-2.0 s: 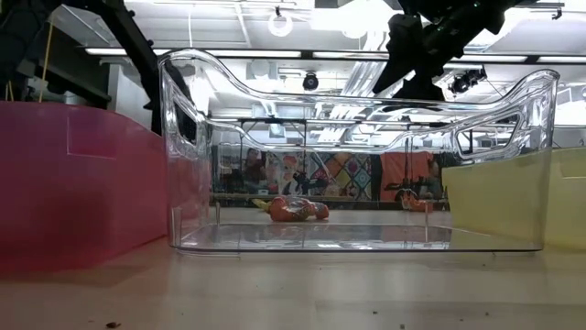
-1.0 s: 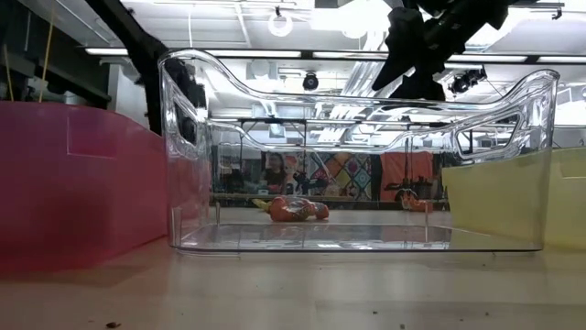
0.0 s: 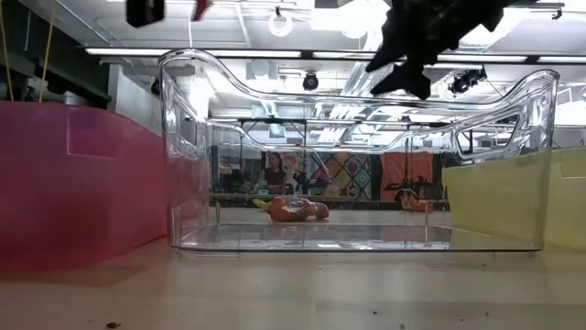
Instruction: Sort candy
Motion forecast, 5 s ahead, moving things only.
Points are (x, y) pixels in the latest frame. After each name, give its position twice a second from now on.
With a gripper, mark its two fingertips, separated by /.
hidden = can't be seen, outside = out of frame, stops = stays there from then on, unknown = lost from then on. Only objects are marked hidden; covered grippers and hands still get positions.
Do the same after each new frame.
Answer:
red candy packet: (201, 4) (113, 25) hidden hidden hidden hidden hidden hidden hidden hidden hidden
red candy packet: (297, 205) (297, 205) (297, 205) (297, 205) (297, 205) (297, 205) (297, 205) (297, 204) (292, 187) (272, 112) (251, 36)
robot's left gripper: outside (115, 22)/(115, 22) (73, 102)/(67, 92) (204, 29)/(205, 3) (222, 54)/(232, 37) (217, 53)/(225, 36) (204, 62)/(213, 47) (204, 62)/(213, 46) (195, 27)/(201, 10) (208, 30)/(215, 17) (222, 13)/outside
robot's right gripper: (366, 73)/(371, 94) (342, 7)/(347, 39) outside/(349, 26) (345, 39)/(357, 65) (311, 102)/(323, 117) (280, 135)/(295, 145) (284, 190)/(301, 195) (289, 200)/(302, 204) (295, 152)/(295, 152) (265, 40)/(265, 40) (253, 20)/(253, 20)

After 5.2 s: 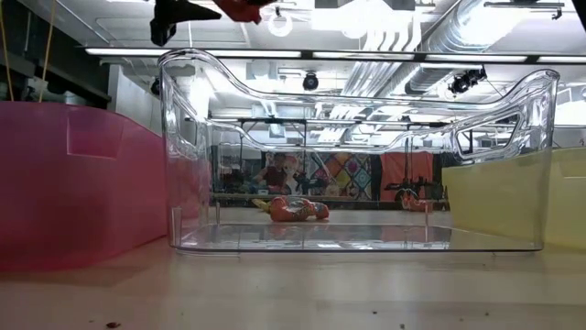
red candy packet: (243, 6) (236, 3) (201, 20) (168, 37) hidden hidden hidden hidden hidden hidden hidden
robot's left gripper: (220, 15)/outside (225, 12)/outside (223, 14)/(223, 14) (122, 42)/(122, 42) (45, 104)/(45, 104) (56, 110)/(49, 86) (188, 33)/outside (205, 54)/(215, 23) (206, 58)/(215, 28) (209, 41)/(216, 8) outside
robot's right gripper: (248, 9)/(248, 9) outside (243, 0)/(245, 2) (308, 41)/(312, 44) (352, 36)/(359, 44) (416, 42)/(422, 47) (567, 5)/(560, 50) outside outside outside outside

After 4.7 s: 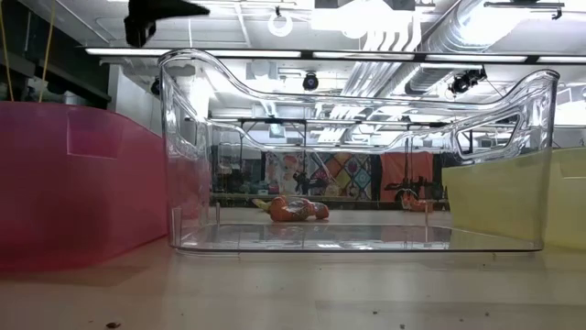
crumpled yellow candy packet: hidden (502, 1) (398, 26) (370, 176) (380, 213) (389, 214) stops
robot's left gripper: (209, 11)/outside outside (199, 3)/outside (199, 3)/outside (214, 6)/outside (119, 133)/(132, 139) (110, 175)/(123, 183) (107, 193)/(117, 204) (111, 191)/(111, 191) (163, 112)/(163, 112) (222, 14)/(222, 14)
robot's right gripper: outside outside (356, 31)/(356, 34) (358, 25)/(356, 53) (339, 9)/(339, 38) (334, 20)/(337, 45) (334, 21)/(338, 44) (331, 26)/(337, 48) (331, 26)/(337, 48) (326, 5)/(326, 30) outside/(369, 15)

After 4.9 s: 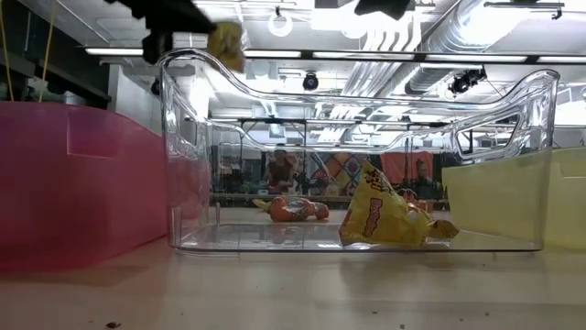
yellow candy packet: (226, 46) (259, 29) (249, 131) (246, 214) (255, 222) stops
robot's left gripper: (215, 32)/(215, 32) outside (254, 14)/outside outside outside outside outside outside outside outside outside
robot's right gripper: outside/(356, 16) outside/(387, 11) outside/(388, 11) outside/(383, 20) (378, 18)/(386, 32) (426, 117)/(438, 113) (453, 177)/(464, 172) (473, 213)/(484, 206) (478, 210)/(479, 209) (408, 83)/(408, 83) outside

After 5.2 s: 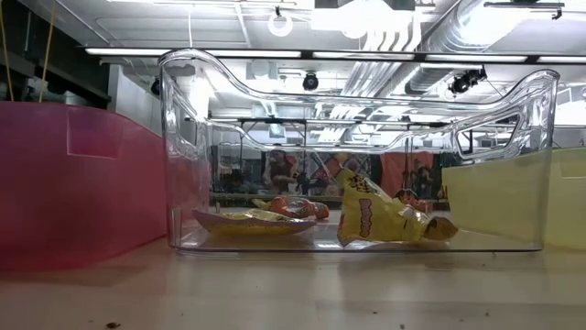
yellow candy packet: hidden hidden (371, 62) (346, 165) (336, 206) stops
robot's left gripper: outside outside outside outside outside outside (170, 7)/outside outside outside outside outside
robot's right gripper: outside outside (383, 27)/(381, 45) outside outside outside outside outside outside outside/(353, 1) outside/(354, 3)

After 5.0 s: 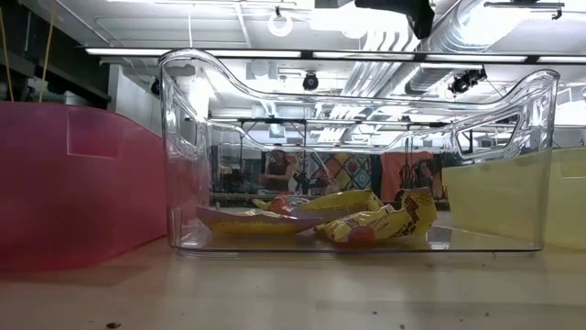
yellow candy packet: (258, 222) (258, 222) (258, 222) (256, 222) (252, 223) (248, 223) stops
robot's left gripper: outside outside outside outside outside outside (264, 41)/(278, 22) (229, 163)/(248, 159) (246, 189)/(266, 184) (255, 194)/(274, 188) (245, 205)/(265, 199)
robot's right gripper: outside/(354, 3) outside outside outside outside outside outside outside outside outside outside

